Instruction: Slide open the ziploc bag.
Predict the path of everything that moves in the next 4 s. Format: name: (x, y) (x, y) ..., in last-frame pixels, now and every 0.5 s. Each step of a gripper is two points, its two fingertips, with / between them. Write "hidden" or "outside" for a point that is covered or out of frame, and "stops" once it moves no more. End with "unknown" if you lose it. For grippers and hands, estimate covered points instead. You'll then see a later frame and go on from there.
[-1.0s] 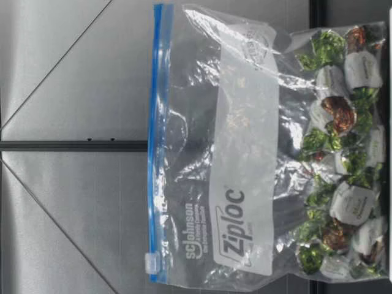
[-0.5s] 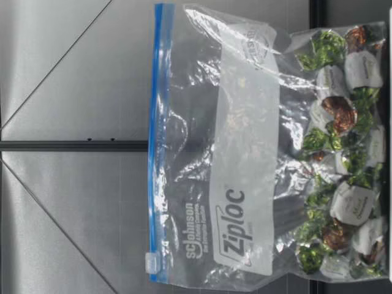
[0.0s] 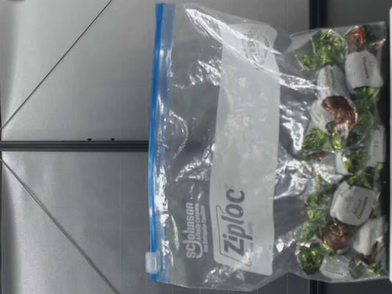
clear Ziploc bag of candies: (265, 149) (265, 149) (265, 148) (266, 147) (266, 147) (269, 147) (270, 148) (269, 142) (269, 139)
robot's left gripper: outside (185, 287)/outside (167, 289)/(165, 290) (167, 288)/(167, 288) (164, 285)/(164, 285) (166, 287)/(166, 287) (183, 293)/(183, 293) (190, 292)/(190, 292) (195, 292)/outside
robot's right gripper: outside outside/(17, 176) (86, 266)/(119, 244) (132, 271)/(157, 248) (146, 267)/(161, 252) (164, 226)/(167, 224) (168, 102)/(170, 104) outside/(165, 2) outside/(156, 12)

